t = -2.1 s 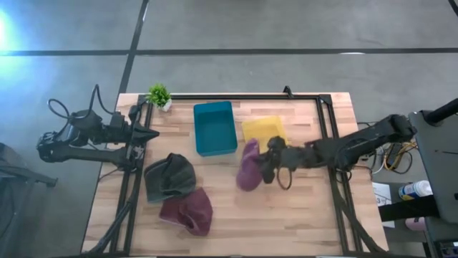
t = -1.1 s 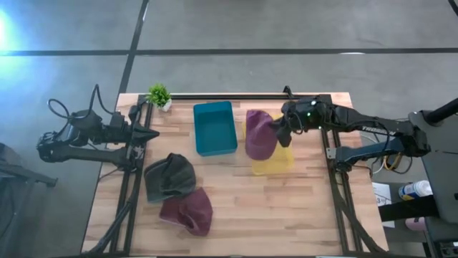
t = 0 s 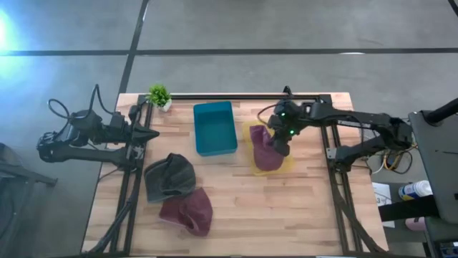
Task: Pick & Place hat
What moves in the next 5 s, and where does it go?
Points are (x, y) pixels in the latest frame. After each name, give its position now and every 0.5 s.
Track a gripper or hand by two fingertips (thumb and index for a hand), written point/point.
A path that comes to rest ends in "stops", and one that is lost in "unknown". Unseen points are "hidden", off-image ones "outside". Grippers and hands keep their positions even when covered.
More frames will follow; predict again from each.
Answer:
maroon cap: (266, 148) (257, 146) (257, 146) (257, 145) stops
right gripper: (266, 144)/(267, 145) (258, 135)/(259, 137) (257, 133)/(263, 138) (254, 142)/(259, 147) (252, 148)/(254, 154) (250, 149)/(253, 155) (243, 167)/(246, 175) (222, 196)/(226, 206) (208, 204)/(212, 215) (194, 211)/(199, 224) (189, 216)/(195, 226)

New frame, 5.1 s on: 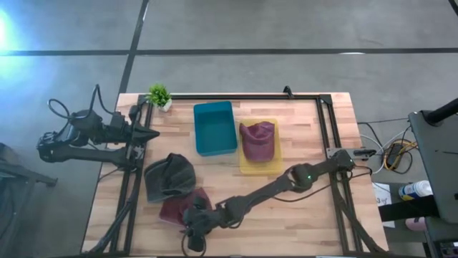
maroon cap: (188, 211) (187, 209) (185, 223) (218, 231) (224, 228) (219, 224) stops
right gripper: (189, 216)/(195, 226) (190, 218)/(192, 221) (193, 227)/(195, 229) (219, 231)/(221, 231) (220, 223)/(223, 223) (214, 213)/(217, 213) (212, 210)/(215, 211) (216, 218)/(220, 221) (228, 226)/(232, 227) (245, 221)/(249, 221) (243, 217)/(248, 219)

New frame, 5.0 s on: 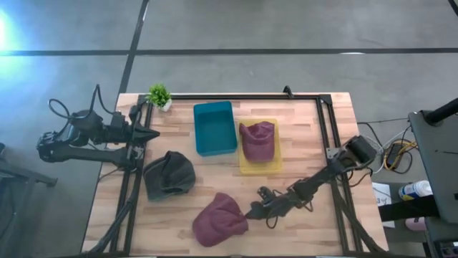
maroon cap: (219, 221) (219, 221) (219, 221) (215, 219) (207, 218) (198, 217) (193, 218) (192, 218) (193, 215) (195, 206) (195, 206)
right gripper: (243, 217)/(248, 219) (239, 216)/(244, 219) (235, 219)/(237, 221) (228, 216)/(230, 218) (218, 213)/(220, 216) (208, 211)/(210, 214) (202, 208)/(204, 211) (201, 207)/(202, 209) (200, 202)/(202, 205) (200, 191)/(202, 193) (200, 191)/(202, 193)
hand on the right: outside outside outside outside outside (430, 30)/(428, 36) (390, 15)/(390, 23) (351, 3)/(352, 8) (316, 4)/(319, 9) (283, 7)/(286, 14) (262, 7)/(265, 14)

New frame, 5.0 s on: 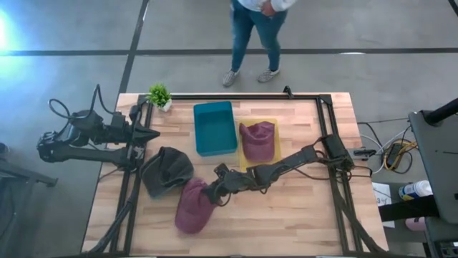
maroon cap: (195, 206) (195, 206) (195, 206) (198, 202) (210, 185) (236, 162) (256, 149) stops
right gripper: (200, 191)/(202, 193) (200, 191)/(202, 193) (200, 191)/(202, 193) (201, 187)/(202, 189) (206, 174)/(208, 177) (231, 156)/(232, 158) (253, 143)/(255, 145) (262, 143)/(263, 144) (261, 143)/(263, 145) (259, 142)/(264, 145) (261, 135)/(268, 141)
hand on the left: outside outside (223, 2)/(221, 6) (227, 3)/(225, 7) (228, 3)/(226, 7) (225, 3)/(223, 6) (222, 2)/(220, 6) (223, 3)/(220, 7) (229, 4)/(227, 8) (248, 5)/(246, 9) (268, 6)/(268, 11)
hand on the right: (262, 7)/(265, 14) (257, 3)/(260, 8) (266, 1)/(269, 3) (269, 2)/(272, 4) (270, 2)/(273, 6) (267, 2)/(270, 6) (264, 2)/(267, 5) (264, 1)/(267, 4) outside outside (274, 5)/(274, 10)

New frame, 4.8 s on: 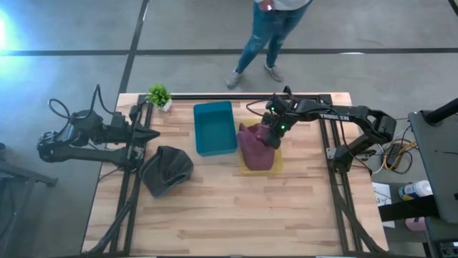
right gripper: (259, 138)/(266, 143) (264, 130)/(272, 137) (251, 132)/(257, 137) (240, 135)/(244, 138) (241, 136)/(244, 139) (242, 136)/(246, 138) (241, 138)/(245, 140) (236, 140)/(240, 143) (218, 152)/(221, 157) (188, 171)/(192, 178) (176, 172)/(180, 182)
hand on the left: (266, 6)/(266, 11) (272, 7)/(271, 12) (268, 8)/(267, 13) (265, 8)/(264, 13) (265, 9)/(264, 14) (266, 9)/(265, 14) (270, 8)/(269, 13) (290, 9)/(289, 14) (315, 15)/(312, 20) (352, 27)/(348, 32) (378, 34)/(374, 39)
hand on the right: (271, 5)/(272, 9) (277, 6)/(278, 10) (274, 6)/(275, 10) (271, 6)/(272, 10) (270, 7)/(272, 11) (271, 7)/(273, 11) (275, 6)/(277, 10) (295, 7)/(296, 11) (320, 11)/(318, 16) (357, 23)/(355, 29) (384, 31)/(381, 36)

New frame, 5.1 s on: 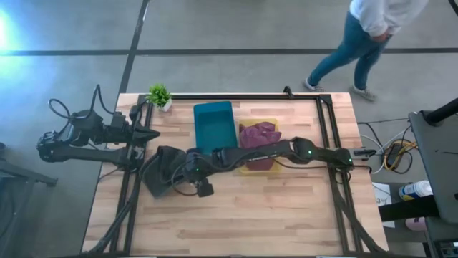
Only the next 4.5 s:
dark gray cap: (166, 171) (166, 171) (166, 171) (167, 171) (170, 173) (205, 182) (230, 221) (216, 221) (208, 219) (207, 217)
right gripper: (175, 172)/(178, 182) (175, 172)/(178, 180) (176, 173)/(178, 178) (179, 172)/(180, 175) (183, 170)/(185, 172) (218, 173)/(220, 174) (231, 208)/(233, 208) (214, 202)/(216, 202) (205, 197)/(209, 197) (215, 201)/(221, 201)

